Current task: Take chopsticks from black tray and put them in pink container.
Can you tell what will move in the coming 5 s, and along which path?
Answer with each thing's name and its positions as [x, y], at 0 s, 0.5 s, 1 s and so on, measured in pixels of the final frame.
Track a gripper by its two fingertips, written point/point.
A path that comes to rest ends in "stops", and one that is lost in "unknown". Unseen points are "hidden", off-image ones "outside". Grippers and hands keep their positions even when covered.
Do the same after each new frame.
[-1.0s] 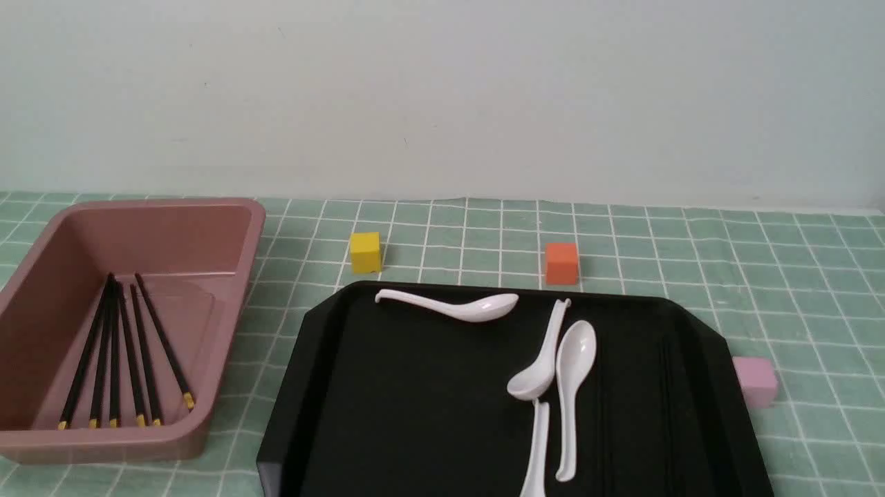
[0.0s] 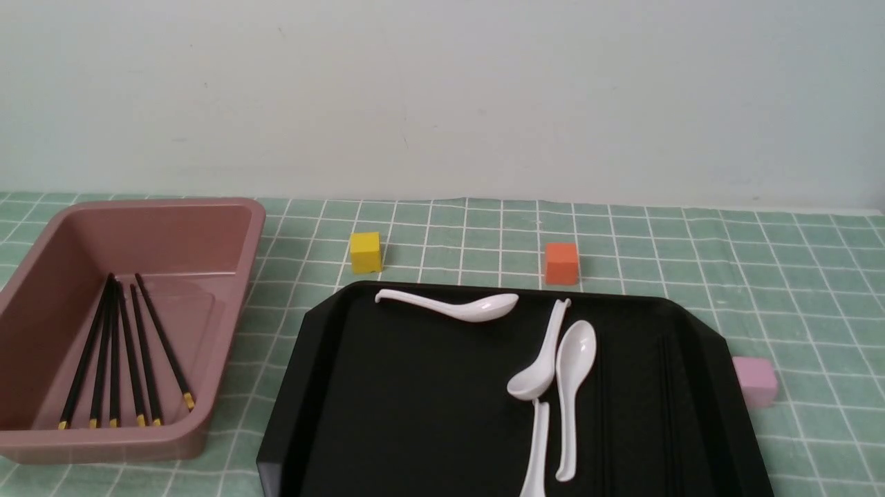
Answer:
pair of black chopsticks with gold ends: [606, 431] [606, 431] [606, 431] hidden hidden hidden [606, 431] [570, 292] [236, 223] [103, 265] [152, 347]
robot's right gripper: outside outside outside outside outside outside outside [618, 408]/[638, 408] [187, 278]/[206, 272] [120, 355]/[154, 342] [294, 288]/[305, 278]

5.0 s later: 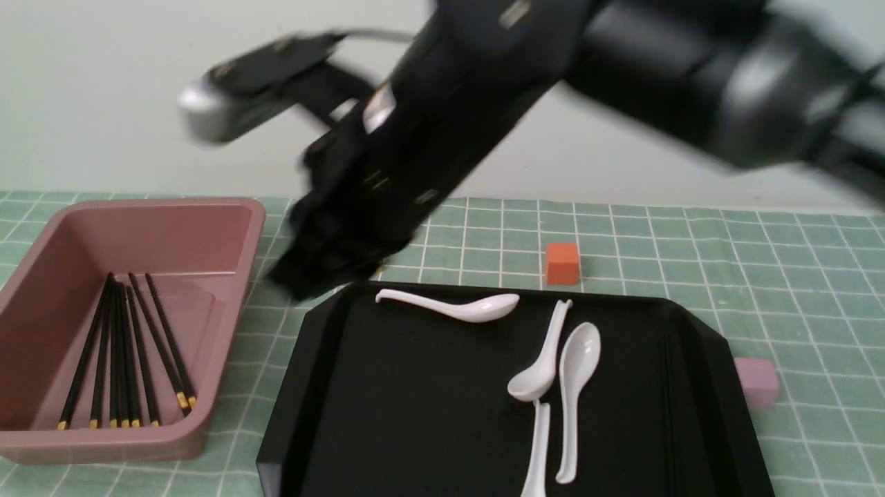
robot's right gripper: [294, 288]/[305, 278] [702, 161]/[702, 161] [849, 453]/[850, 452] outside outside outside outside stops

